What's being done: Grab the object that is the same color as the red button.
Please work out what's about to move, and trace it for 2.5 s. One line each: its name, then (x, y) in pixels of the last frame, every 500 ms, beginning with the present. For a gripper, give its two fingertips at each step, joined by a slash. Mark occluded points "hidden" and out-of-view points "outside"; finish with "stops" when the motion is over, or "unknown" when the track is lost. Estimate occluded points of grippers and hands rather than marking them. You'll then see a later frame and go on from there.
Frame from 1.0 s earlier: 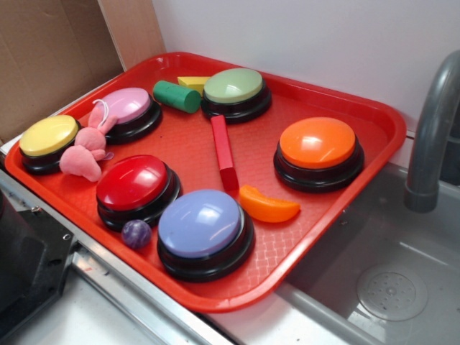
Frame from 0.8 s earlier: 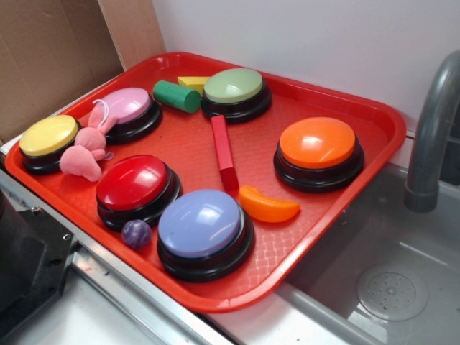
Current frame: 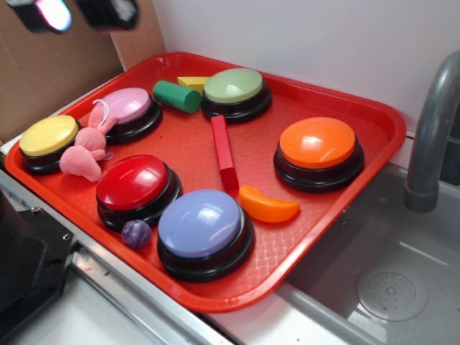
red rectangular block: (225, 152) (225, 152) (225, 152) (225, 152) (213, 133) (184, 86)
robot's right gripper: (65, 35)/(118, 32) (136, 81)/(194, 67) (177, 121)/(231, 103) (210, 149)/(251, 135) (217, 145)/(245, 139) (208, 86)/(235, 89)

